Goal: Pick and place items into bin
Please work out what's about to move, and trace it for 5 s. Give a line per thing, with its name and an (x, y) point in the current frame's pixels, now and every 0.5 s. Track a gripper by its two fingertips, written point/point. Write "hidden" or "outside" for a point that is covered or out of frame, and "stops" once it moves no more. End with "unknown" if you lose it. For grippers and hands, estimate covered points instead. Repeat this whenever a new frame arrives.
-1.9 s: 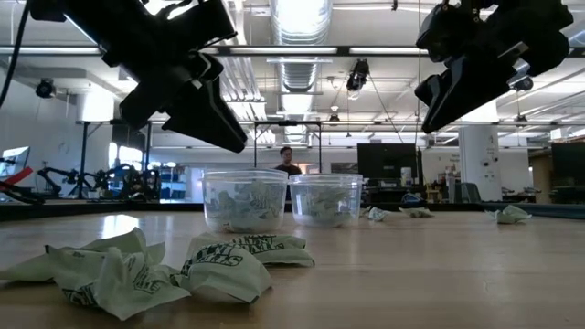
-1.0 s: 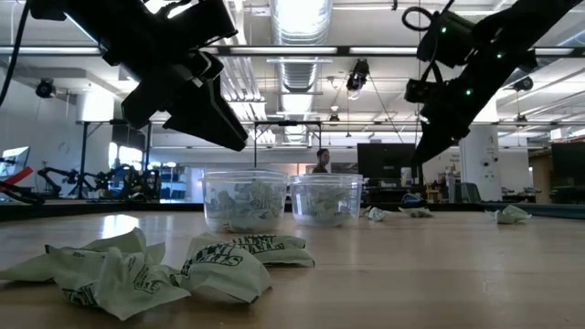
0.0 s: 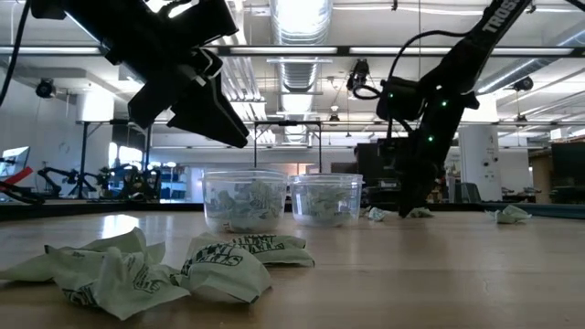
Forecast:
crumpled pale green packet: (416, 212) (416, 212) (416, 211) (410, 203) (389, 169) (365, 135) (349, 137) (336, 140) (335, 146) (332, 173) (330, 190)
robot's left gripper: (243, 134)/(242, 141) (243, 134)/(242, 142) (243, 134)/(241, 142) (242, 135)/(241, 143) (242, 135)/(240, 143) (242, 135)/(241, 143) (242, 134)/(241, 142) (241, 135)/(240, 144) (241, 136)/(240, 144) (241, 136)/(240, 144) (214, 144)/(204, 147)
robot's right gripper: (403, 216)/(408, 214) (415, 216)/(420, 212) (416, 215)/(418, 213) (409, 210)/(409, 210) (390, 178)/(390, 179) (362, 117)/(361, 118) (342, 125)/(341, 126) (334, 145)/(333, 145) (334, 150)/(332, 150) (337, 150)/(331, 151) (361, 128)/(352, 131)

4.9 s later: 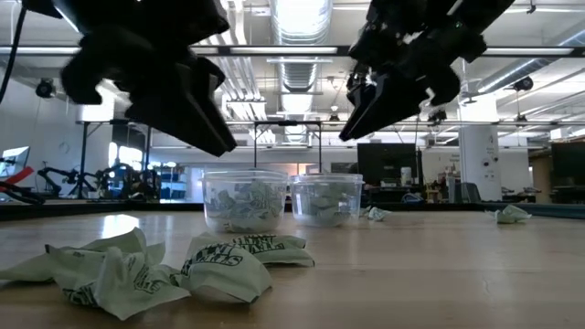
crumpled pale green packet: hidden hidden hidden hidden hidden hidden hidden hidden hidden (186, 114) (236, 146)
robot's left gripper: (229, 146)/(220, 150) (127, 132)/(101, 126) outside outside outside outside outside outside outside (189, 118)/(189, 118) (243, 138)/(243, 138)
robot's right gripper: (353, 136)/(344, 138) (411, 115)/(399, 122) (429, 122)/(418, 129) (431, 126)/(420, 132) (430, 127)/(420, 133) (434, 132)/(424, 138) (433, 132)/(424, 137) (433, 132)/(424, 137) stops

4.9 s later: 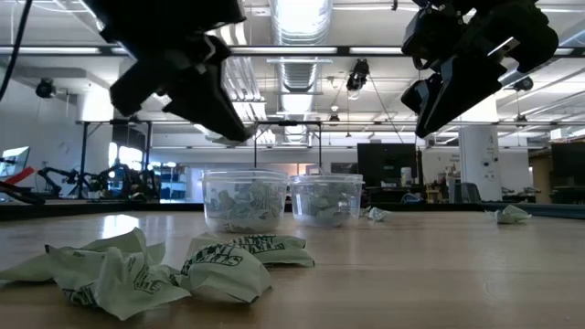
crumpled pale green packet: (235, 137) (239, 180) (239, 190) stops
crumpled pale green packet: (378, 214) (378, 214) (378, 214) (378, 214) (378, 214) (386, 214) (391, 214) (387, 198) (381, 179) (374, 160) (357, 141)
robot's left gripper: (239, 134)/(239, 135) (241, 154)/(241, 155) (246, 145)/(243, 151) (246, 100)/(246, 104) (239, 74)/(238, 74) stops
robot's right gripper: (429, 130)/(421, 134) (428, 130)/(421, 134) (413, 149)/(409, 150) (388, 154)/(389, 155) (376, 193)/(378, 193) (370, 209)/(374, 208) (385, 216)/(388, 213) (388, 216)/(389, 214) (383, 206)/(384, 206) (373, 166)/(373, 166) (341, 130)/(341, 131)

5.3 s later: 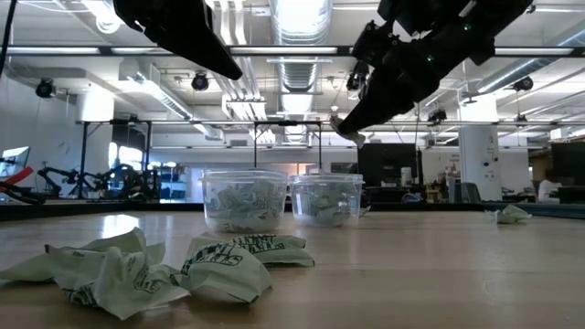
crumpled pale green packet: (346, 131) (331, 184) stops
crumpled pale green packet: (80, 257) (80, 257) (80, 257) (80, 257) (80, 257) (80, 257) (81, 257) (83, 259) (93, 249) (141, 181) (213, 124)
robot's left gripper: (237, 76)/(236, 76) (238, 75)/(237, 76) (237, 77)/(236, 78) (215, 95)/(209, 92) (132, 136)/(107, 132) (108, 221)/(69, 228) (107, 242)/(62, 252) (106, 258)/(65, 271) (105, 262)/(102, 264) (137, 197)/(136, 198) (221, 102)/(221, 103)
robot's right gripper: (341, 131)/(340, 131) (326, 153)/(325, 153) (335, 151)/(334, 151) (374, 174)/(372, 172) (399, 169)/(396, 169) (400, 171)/(397, 171) (401, 172)/(398, 172) (400, 172)/(398, 172) (399, 171)/(397, 172) stops

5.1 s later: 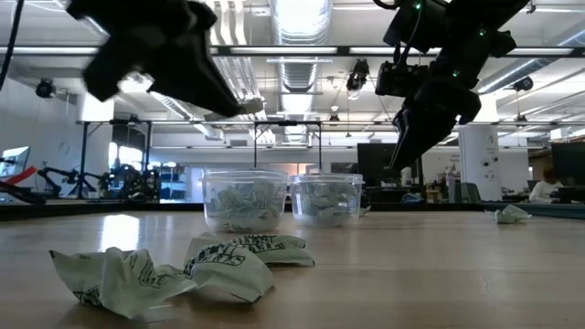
crumpled pale green packet: (234, 110) (240, 149) (247, 189) stops
crumpled pale green packet: (361, 211) (361, 211) (361, 211) (361, 211) (361, 211) (361, 211) (361, 211) (362, 211) (365, 211) (368, 210) (369, 201)
robot's left gripper: (234, 111)/(234, 112) (243, 142)/(243, 142) (241, 144)/(239, 151) (242, 135)/(240, 144) (243, 129)/(241, 138) stops
robot's right gripper: (396, 169)/(394, 170) (395, 169)/(394, 170) (395, 169)/(393, 169) (368, 160)/(366, 158) (363, 160)/(363, 161) (357, 190)/(357, 189) (349, 209)/(352, 209) (358, 215)/(362, 215) (367, 219)/(371, 221) (369, 221)/(372, 221) (372, 215)/(373, 215)

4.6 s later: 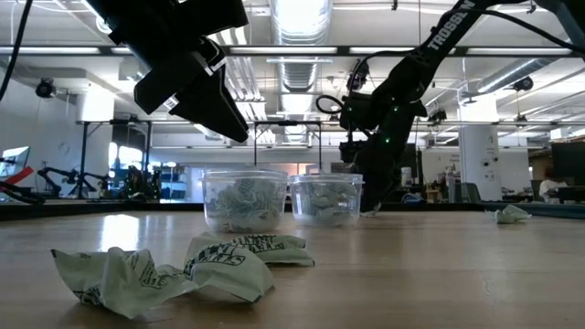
crumpled pale green packet: (368, 210) (369, 199) (367, 181) (355, 142) (339, 120) (327, 120) (321, 143) (319, 179) (319, 186) stops
robot's left gripper: (242, 128)/(242, 136) (242, 128)/(242, 136) (242, 128)/(242, 136) (242, 129)/(241, 136) (225, 135)/(222, 144) (177, 76)/(168, 78) (151, 44)/(136, 40) (152, 43)/(136, 38) (151, 43)/(136, 39) (151, 45)/(136, 40) (156, 43)/(141, 38)
robot's right gripper: (370, 221)/(372, 222) (371, 210)/(371, 211) (363, 182)/(363, 183) (352, 143)/(352, 144) (332, 102)/(331, 103) (317, 108)/(316, 108) (319, 144)/(319, 144) (314, 153)/(313, 153) (312, 166)/(312, 165) (311, 154)/(307, 153) (350, 103)/(342, 108)

